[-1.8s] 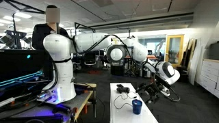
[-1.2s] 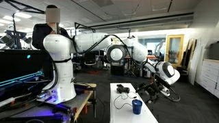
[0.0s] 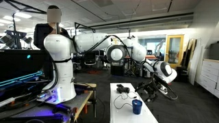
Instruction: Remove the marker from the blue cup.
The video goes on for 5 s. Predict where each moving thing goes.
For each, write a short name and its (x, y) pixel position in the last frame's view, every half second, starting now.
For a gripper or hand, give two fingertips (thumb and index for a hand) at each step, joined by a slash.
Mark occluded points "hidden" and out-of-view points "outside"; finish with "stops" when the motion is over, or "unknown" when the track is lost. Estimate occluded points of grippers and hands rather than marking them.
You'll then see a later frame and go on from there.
purple and white marker: (136, 106) (136, 106) (136, 106) (136, 106) (136, 106) (136, 106) (136, 106) (136, 106) (137, 106) (138, 102) (140, 99)
operator's hand: (56, 31)/(54, 30) (54, 30)/(55, 32) (53, 30)/(55, 32) (52, 30)/(54, 32) (52, 30)/(54, 32) (51, 30)/(54, 32) (51, 30)/(54, 32) (51, 29)/(54, 31) (51, 27)/(54, 30) (51, 25)/(54, 28) (52, 23)/(55, 26)
gripper: (144, 102)/(135, 92) (143, 102)/(135, 93) (142, 103)/(134, 94) (141, 104)/(132, 95) (139, 106)/(131, 96) (139, 108)/(131, 99) (136, 107)/(133, 103) (136, 105)/(135, 104) (136, 103)/(135, 102) (137, 99)/(136, 98) (138, 96)/(137, 95)

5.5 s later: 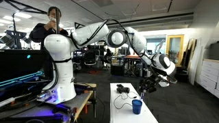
purple and white marker: (142, 95) (144, 94) (146, 94) (148, 94) (150, 96) (152, 97) (151, 94) (150, 92) (147, 92) (143, 90) (139, 90)
operator's hand: (53, 21)/(55, 24) (53, 21)/(56, 24) (53, 21)/(56, 24) (53, 22)/(56, 24) (52, 22)/(55, 24) (52, 22)/(55, 24) (51, 22)/(55, 24) (51, 22)/(54, 24) (51, 22)/(54, 24) (50, 23)/(54, 24) (48, 23)/(52, 26)
gripper: (140, 93)/(139, 92) (141, 90)/(140, 90) (142, 91)/(141, 90) (145, 93)/(144, 93) (147, 96)/(146, 95) (148, 98)/(147, 97) (148, 94)/(147, 93) (145, 92)/(145, 92) (142, 94)/(141, 93) (139, 91)/(138, 90) (134, 91)/(134, 91)

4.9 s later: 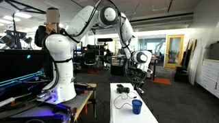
purple and white marker: (140, 90) (136, 92) (133, 91) (133, 90) (132, 90) (131, 93) (130, 95) (129, 97) (128, 101) (126, 104) (126, 105)
operator's hand: (49, 23)/(53, 25) (46, 23)/(50, 26) (43, 21)/(47, 25) (44, 22)/(47, 26) (45, 26)/(49, 29) (45, 28)/(48, 31) (44, 29)/(48, 32) (43, 30)/(47, 33) (43, 29)/(47, 33) (44, 29)/(47, 33) (46, 29)/(49, 32)
gripper: (135, 91)/(135, 90) (132, 93)/(131, 92) (129, 93)/(129, 92) (129, 91)/(128, 90) (127, 92)/(127, 91) (126, 94)/(126, 93) (126, 97)/(126, 96) (125, 99)/(124, 99) (125, 100)/(124, 100) (126, 101)/(123, 98) (128, 101)/(122, 97)

